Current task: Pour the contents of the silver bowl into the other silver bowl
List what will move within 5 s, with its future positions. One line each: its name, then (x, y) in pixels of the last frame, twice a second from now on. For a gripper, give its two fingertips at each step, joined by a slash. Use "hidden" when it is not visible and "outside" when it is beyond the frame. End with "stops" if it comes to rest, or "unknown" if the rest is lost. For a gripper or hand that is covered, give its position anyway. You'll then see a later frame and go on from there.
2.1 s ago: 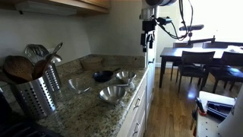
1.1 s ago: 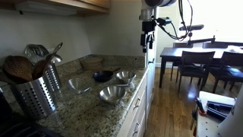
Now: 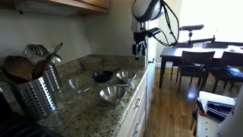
gripper: (143, 55)/(138, 60) (140, 59)/(134, 63) (137, 62)/(131, 67) (135, 66)/(129, 71) (135, 68)/(129, 73) (135, 69)/(129, 74) (135, 70)/(129, 75) (135, 72)/(129, 77) (133, 74)/(130, 77) (130, 73)/(130, 73) (130, 72)/(129, 72)

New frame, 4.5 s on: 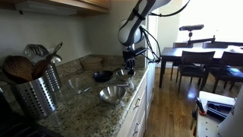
silver bowl: (125, 75) (125, 74) (124, 73) (121, 75) (119, 76) (118, 76) (120, 75) (121, 71) (121, 69) (121, 69) (121, 64)
tan beans: (125, 78) (125, 77) (124, 76) (121, 78) (119, 79) (119, 79) (120, 78) (121, 74) (121, 72) (120, 72) (120, 67)
gripper: (130, 73)/(130, 73) (130, 72)/(129, 72) (129, 71)/(128, 71) (126, 71)/(125, 72) (123, 72)/(123, 73) (123, 73)/(122, 73) (123, 71)/(123, 72) (124, 68)/(124, 68) (124, 65)/(123, 66) (123, 65)/(123, 66) (122, 59)/(122, 59)

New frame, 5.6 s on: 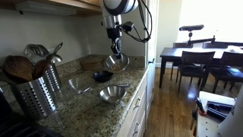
silver bowl: (117, 63) (118, 66) (121, 70) (124, 72) (123, 72) (119, 72) (116, 73) (113, 74) (111, 75) (111, 75) (113, 76)
tan beans: (116, 67) (118, 70) (121, 75) (125, 76) (123, 76) (120, 77) (117, 78) (114, 80) (112, 82) (112, 84) (113, 89)
gripper: (118, 58)/(118, 58) (119, 60)/(119, 60) (122, 63)/(121, 63) (125, 63)/(125, 64) (122, 62)/(122, 63) (117, 64)/(117, 65) (113, 65)/(113, 66) (111, 64)/(111, 65) (108, 65)/(109, 66) (108, 64)/(108, 65) (109, 66)/(110, 67)

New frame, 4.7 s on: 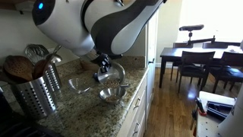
silver bowl: (111, 75) (114, 77) (115, 78) (115, 78) (118, 74) (122, 67) (127, 64) (133, 61) (138, 59) (140, 62) (140, 64)
tan beans: (112, 85) (113, 91) (114, 96) (113, 98) stops
gripper: (108, 64)/(108, 66) (110, 66)/(111, 67) (111, 64)/(111, 66) (111, 64)/(111, 66) (111, 63)/(111, 65) (118, 57)/(118, 59) (128, 50)/(128, 51) (136, 49)/(135, 50) (142, 50)/(141, 51) (145, 55)/(144, 56) (147, 58)/(146, 59)

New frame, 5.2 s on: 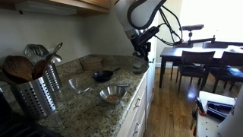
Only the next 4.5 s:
silver bowl: (140, 65) (139, 65) (137, 65) (134, 68) (132, 72) (130, 74) (130, 74) (131, 76) stops
gripper: (147, 59)/(146, 60) (146, 60)/(145, 61) (145, 61)/(144, 62) (142, 65)/(141, 65) (140, 69)/(139, 69) (139, 72)/(138, 72) (139, 72)/(137, 73) (142, 73)/(135, 75) (144, 71)/(133, 74) (142, 66)/(132, 71)

